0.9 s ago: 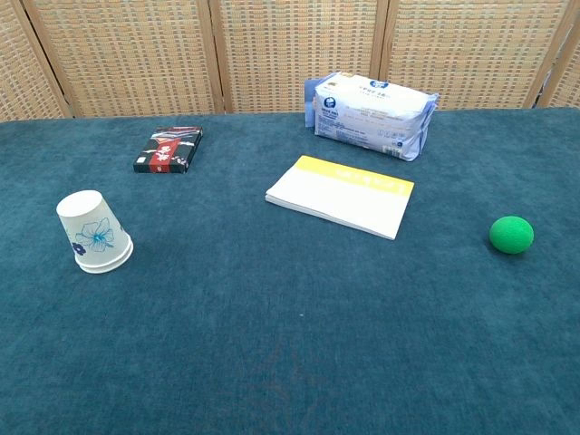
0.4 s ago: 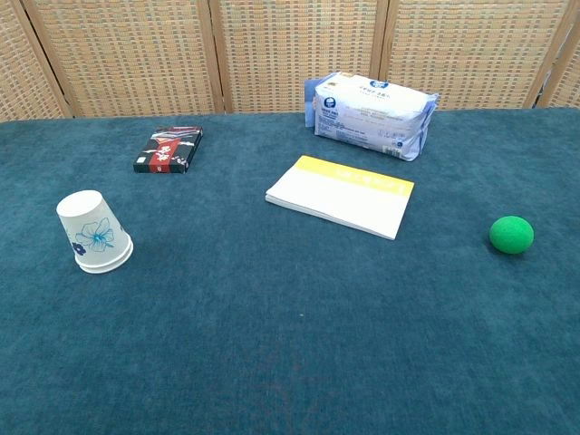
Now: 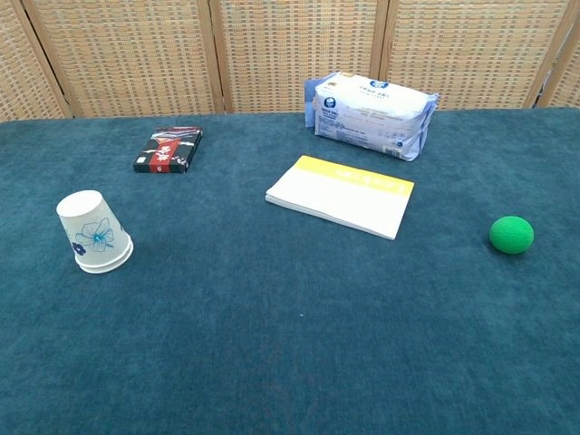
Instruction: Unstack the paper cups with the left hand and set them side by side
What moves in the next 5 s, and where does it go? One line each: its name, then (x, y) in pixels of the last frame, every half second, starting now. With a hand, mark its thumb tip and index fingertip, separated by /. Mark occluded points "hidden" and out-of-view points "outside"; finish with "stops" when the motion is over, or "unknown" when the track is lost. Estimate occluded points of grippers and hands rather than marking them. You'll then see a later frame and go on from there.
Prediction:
white paper cup with blue flower: (94, 229) (94, 229) (94, 229) (94, 229) (94, 229) (95, 229) (93, 222) (81, 177) (117, 174) (140, 222) (150, 235)
black and silver robot hand: outside (42, 217)/(86, 163) (53, 223)/(90, 177) (63, 225)/(96, 183) (68, 224)/(96, 187) (71, 220)/(92, 188) (69, 212)/(89, 181) (52, 164)/(74, 131) (86, 161)/(110, 128) (116, 211)/(135, 180) (115, 199)/(146, 132)

